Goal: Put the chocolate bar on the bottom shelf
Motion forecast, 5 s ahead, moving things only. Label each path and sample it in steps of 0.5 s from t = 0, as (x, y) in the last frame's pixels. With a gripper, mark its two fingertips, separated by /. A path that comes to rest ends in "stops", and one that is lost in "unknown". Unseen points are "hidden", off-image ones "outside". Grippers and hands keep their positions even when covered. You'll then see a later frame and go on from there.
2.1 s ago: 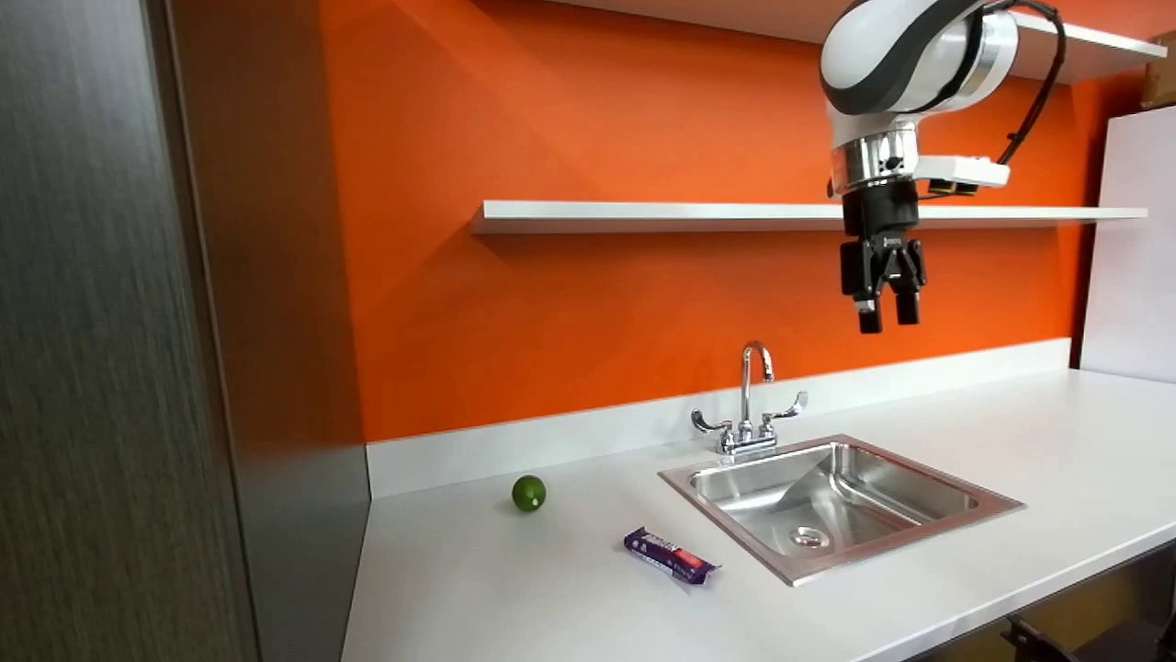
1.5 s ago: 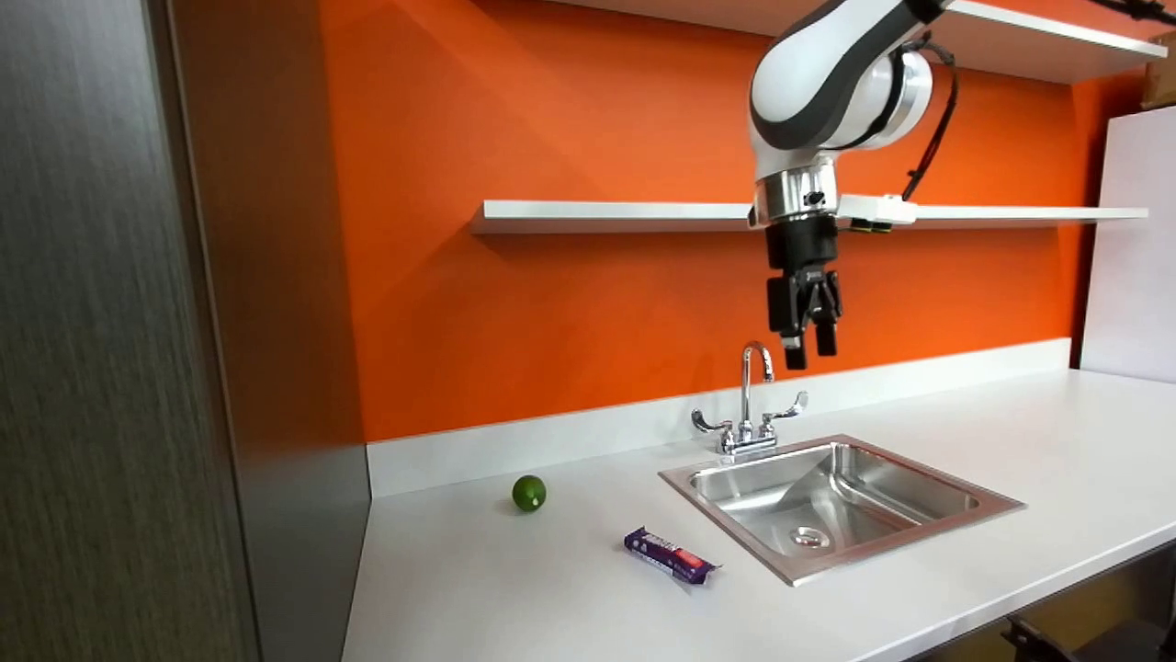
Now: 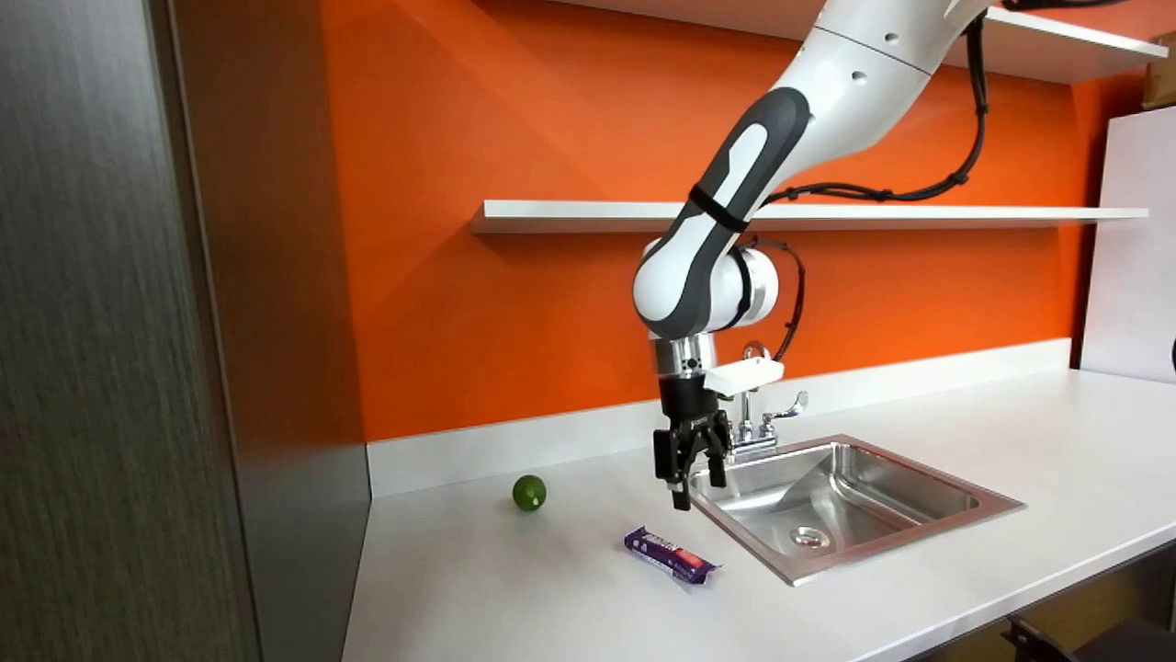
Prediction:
purple chocolate bar: (671, 555) (671, 555) (671, 555) (671, 555) (671, 555) (671, 555) (671, 555) (671, 555) (671, 553) (670, 542) (666, 496)
gripper: (716, 485)/(686, 507) (704, 512)/(674, 536) (693, 526)/(663, 550) (690, 536)/(658, 561) (687, 539)/(653, 563) (688, 541)/(653, 565) (688, 542)/(653, 566) (686, 550)/(657, 569) (679, 555)/(668, 562) (677, 546)/(666, 552) (676, 503)/(665, 508)

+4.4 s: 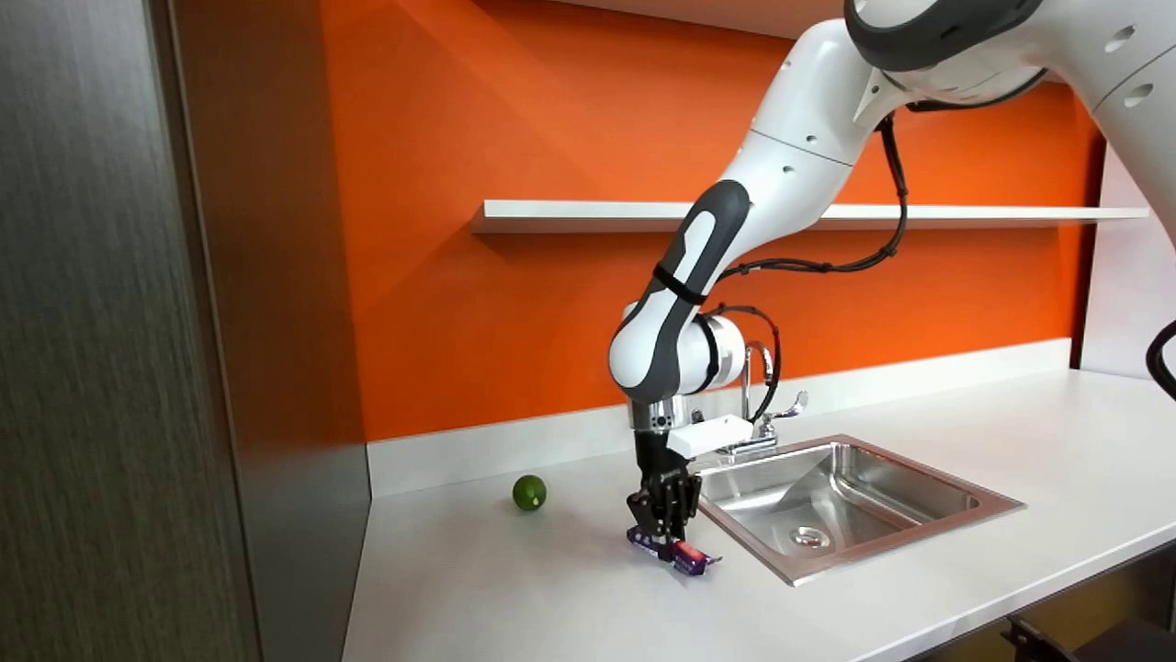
purple chocolate bar: (671, 550) (665, 508) (672, 441) (668, 351) (660, 252) (651, 160) (635, 167) (619, 173) (609, 180) (602, 189) (597, 195)
gripper: (678, 552)/(667, 558) (675, 512)/(663, 517) (683, 454)/(671, 458) (687, 348)/(674, 349) (682, 241)/(667, 240) (657, 164)/(642, 160) (635, 154)/(621, 152) (623, 172)/(608, 171) (611, 185)/(597, 184) (602, 192)/(589, 191) (613, 194)/(580, 194)

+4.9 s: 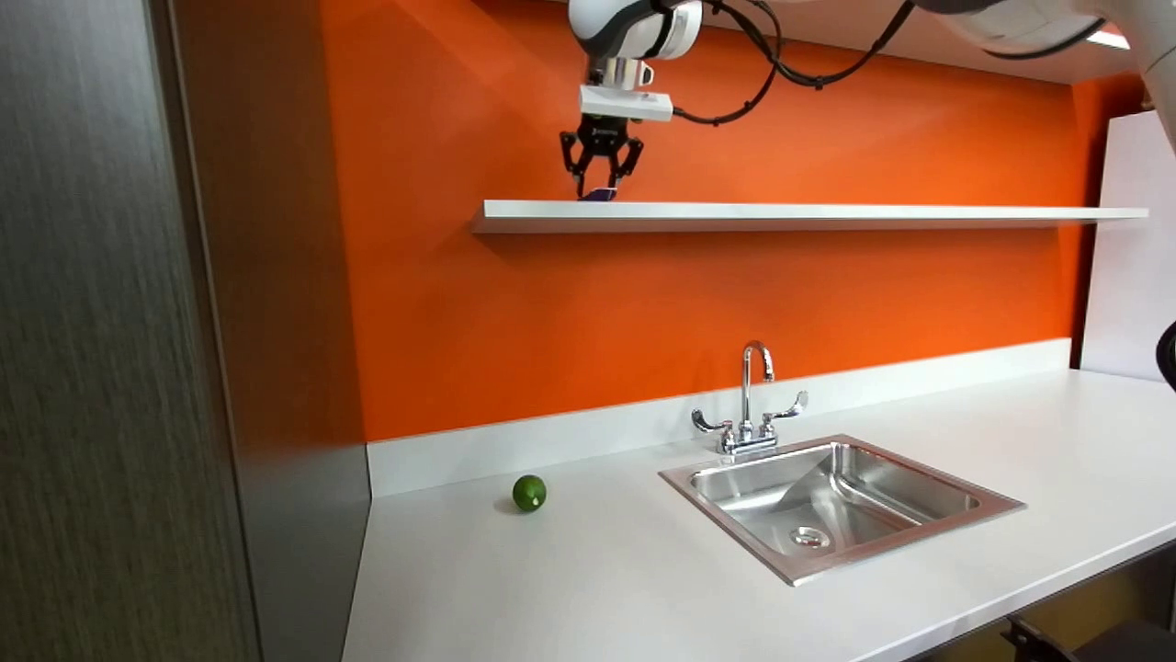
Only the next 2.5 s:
gripper: (609, 196)/(582, 195) (624, 186)/(577, 185) (635, 175)/(587, 173) (669, 168)/(617, 170) (730, 199)/(676, 208) (766, 265)/(717, 279)

